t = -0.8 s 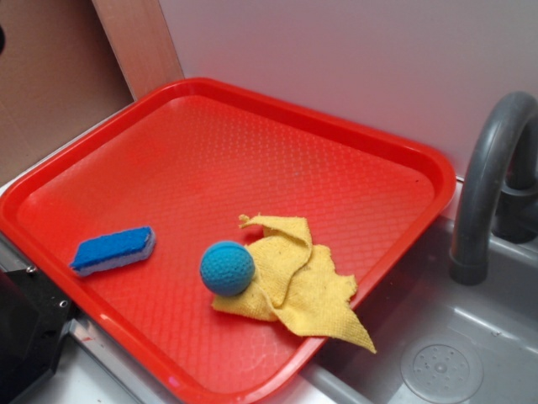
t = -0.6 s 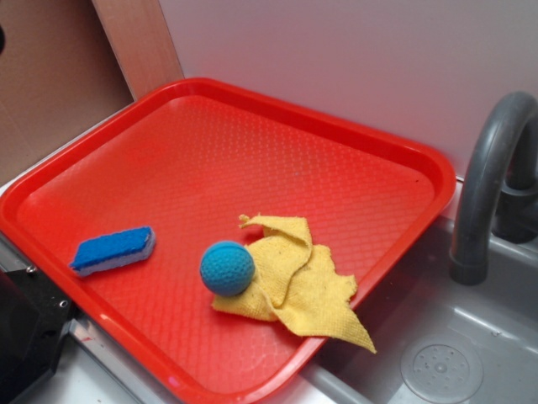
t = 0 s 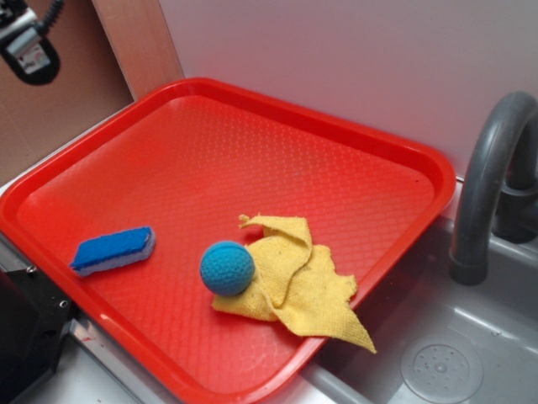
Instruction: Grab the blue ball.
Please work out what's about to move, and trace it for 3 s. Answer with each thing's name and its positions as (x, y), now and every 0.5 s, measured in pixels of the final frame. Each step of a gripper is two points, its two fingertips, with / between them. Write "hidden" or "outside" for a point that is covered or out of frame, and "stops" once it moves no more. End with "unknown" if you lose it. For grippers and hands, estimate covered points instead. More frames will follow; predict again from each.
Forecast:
blue ball: (227, 268) (227, 268) (227, 268) (228, 270) (231, 275) (232, 281) (203, 239)
robot's right gripper: (49, 9)/(71, 26) (104, 50)/(122, 88) (164, 129)/(193, 167) (220, 185)/(242, 224) (246, 222)/(257, 262) (262, 252)/(266, 298) (230, 207)/(242, 235)

